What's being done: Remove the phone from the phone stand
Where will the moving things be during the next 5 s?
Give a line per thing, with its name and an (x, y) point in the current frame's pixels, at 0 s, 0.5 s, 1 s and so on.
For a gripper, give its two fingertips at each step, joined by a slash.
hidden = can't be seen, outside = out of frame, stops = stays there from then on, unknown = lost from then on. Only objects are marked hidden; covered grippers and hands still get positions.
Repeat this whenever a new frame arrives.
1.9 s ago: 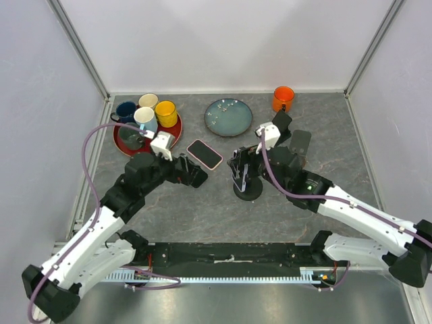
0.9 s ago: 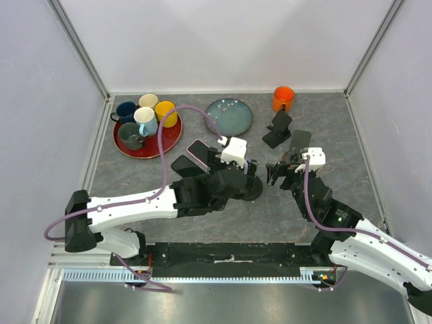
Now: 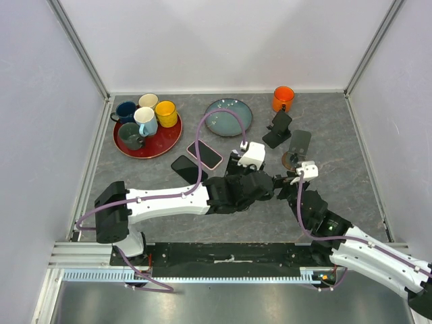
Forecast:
phone in lavender case: hidden hidden hidden hidden hidden hidden (226, 166) hidden (175, 178) (165, 186) (164, 187)
robot's left gripper: (235, 163)/(251, 167) (239, 163)/(244, 165) (240, 164)/(243, 165) (242, 164)/(245, 165) (240, 162)/(243, 163) (234, 161)/(236, 162) (223, 161)/(226, 163) (206, 162)/(208, 163) (173, 166)/(176, 166) (164, 175)/(167, 175) (162, 175)/(164, 175)
robot's right gripper: (263, 175)/(286, 171) (248, 185)/(267, 176) (241, 183)/(260, 175) (244, 179)/(246, 178) (242, 179)/(245, 178) (237, 179)/(240, 178) (239, 174)/(243, 173) stops

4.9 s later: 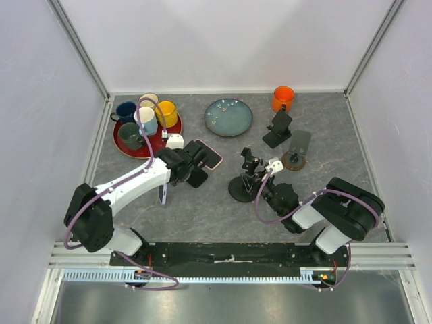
robot's left gripper: (162, 175)/(165, 175) (159, 176)/(162, 176) (158, 178)/(160, 178) (162, 172)/(166, 171) (165, 174)/(169, 174) (162, 175)/(166, 174) (155, 185)/(170, 181) (158, 186)/(177, 179) (154, 189)/(174, 179) (157, 194)/(175, 182) (166, 198)/(183, 186)

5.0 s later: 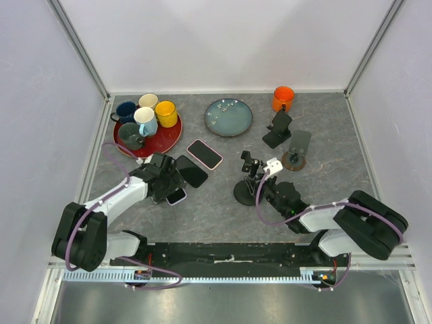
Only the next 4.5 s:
black round-base clamp stand: (249, 178) (271, 171) (296, 161) (324, 151) (327, 134) (323, 126) (321, 127) (319, 128) stops
grey stand with wooden base: (296, 151) (296, 151) (296, 151) (296, 151) (296, 151) (296, 151) (296, 151) (297, 154) (301, 160) (301, 163)
robot's left gripper: (165, 198)/(183, 186) (141, 165)/(162, 154) (129, 164)/(153, 160) (124, 163)/(148, 159) (122, 163)/(146, 159) (123, 163)/(147, 158) (122, 162)/(146, 158) (121, 163)/(145, 158) (116, 164)/(141, 159) (110, 166)/(134, 162)
robot's right gripper: (245, 176)/(248, 174) (271, 164)/(275, 164) (297, 156)/(301, 157) (333, 151)/(336, 154) (334, 132)/(337, 134) (322, 123)/(326, 125) (317, 126)/(324, 128) (315, 128)/(333, 134) (332, 135)/(352, 148) (354, 121)/(375, 137)

